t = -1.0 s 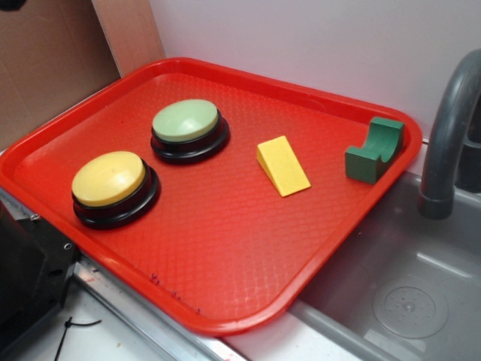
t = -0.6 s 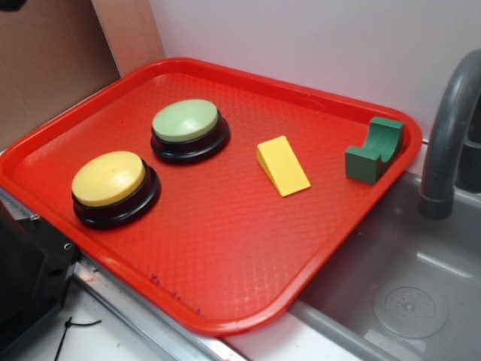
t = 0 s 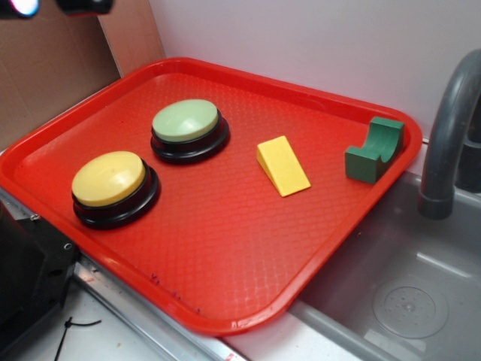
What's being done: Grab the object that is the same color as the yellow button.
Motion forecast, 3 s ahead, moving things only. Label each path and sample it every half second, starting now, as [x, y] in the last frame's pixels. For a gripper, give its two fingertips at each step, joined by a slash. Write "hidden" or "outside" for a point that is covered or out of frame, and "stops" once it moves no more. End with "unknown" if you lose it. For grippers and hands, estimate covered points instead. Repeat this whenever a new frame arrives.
yellow wedge block: [283, 165] [283, 165] [283, 165] [283, 166] [283, 167] [272, 151] [223, 92]
robot's right gripper: [31, 22]/[91, 16] [111, 66]/[183, 44] [196, 123]/[258, 101] [235, 155]/[292, 134] [252, 178]/[303, 161] [249, 171]/[291, 159] [205, 99]/[251, 96]

